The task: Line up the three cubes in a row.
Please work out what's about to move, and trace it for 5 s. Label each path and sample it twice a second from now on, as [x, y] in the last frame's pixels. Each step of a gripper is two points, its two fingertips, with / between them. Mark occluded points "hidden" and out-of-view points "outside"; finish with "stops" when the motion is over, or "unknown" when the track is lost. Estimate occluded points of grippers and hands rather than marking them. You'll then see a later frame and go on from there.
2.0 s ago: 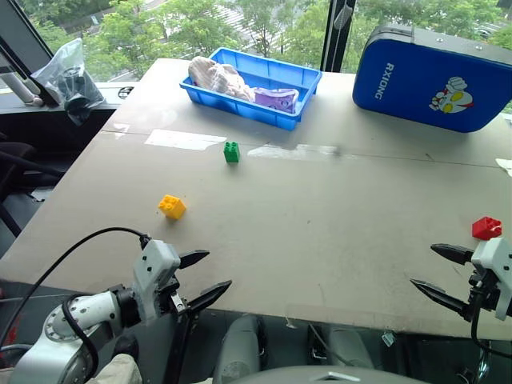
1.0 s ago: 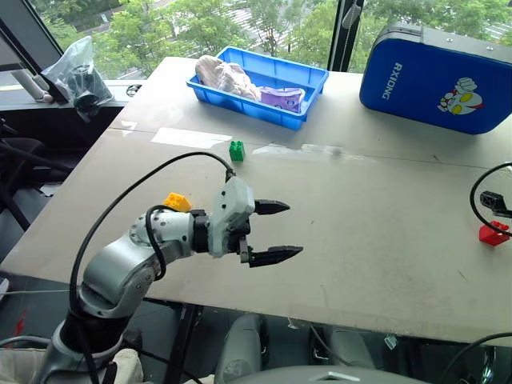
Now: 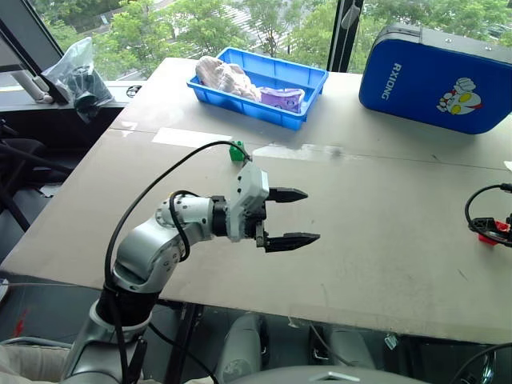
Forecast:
red toy block: [494, 234] [478, 224] [458, 212] [405, 198] [337, 208] [329, 215] [328, 213] [328, 213] [332, 214] stops
left gripper: [308, 195]/[320, 236] [309, 193]/[321, 233] [307, 190]/[321, 229] [289, 187]/[306, 223] [240, 202]/[259, 234] [230, 210]/[251, 242] [234, 221]/[250, 259] [228, 215]/[246, 250] [192, 149]/[221, 157] [221, 139]/[243, 144] [228, 152]/[244, 159]
right gripper: [502, 222]/[480, 230] [483, 215]/[466, 223] [459, 205]/[448, 213] [405, 192]/[398, 204] [336, 197]/[333, 219] [327, 204]/[328, 224] [326, 202]/[327, 222] [326, 197]/[326, 230] [342, 162]/[329, 203] [376, 159]/[349, 206] [386, 162]/[354, 206]

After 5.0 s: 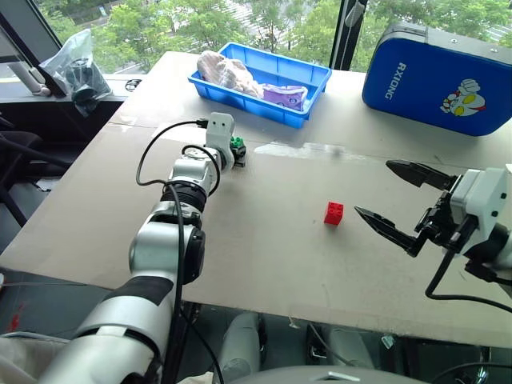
green toy block: [238, 147] [259, 202] [279, 202] [284, 204] [279, 206] [285, 206] stops
yellow toy block: hidden [180, 203] hidden [180, 203] [174, 206] [181, 201] [178, 198] [210, 191] [229, 198] [238, 199] [240, 203]
left gripper: [228, 152]/[244, 159] [261, 197]/[269, 213] [280, 198]/[286, 214] [280, 194]/[284, 214] [247, 184]/[250, 208] [179, 198]/[198, 203] [175, 196]/[190, 202] [210, 189]/[221, 201] [230, 192]/[235, 209] [240, 192]/[242, 211] [241, 193]/[240, 219]
right gripper: [386, 162]/[354, 206] [385, 196]/[360, 241] [387, 214]/[366, 259] [386, 221]/[365, 268] [379, 220]/[358, 268] [362, 214]/[346, 264] [361, 220]/[345, 269] [364, 218]/[347, 266] [367, 217]/[349, 267] [369, 217]/[350, 267] [374, 217]/[355, 267]

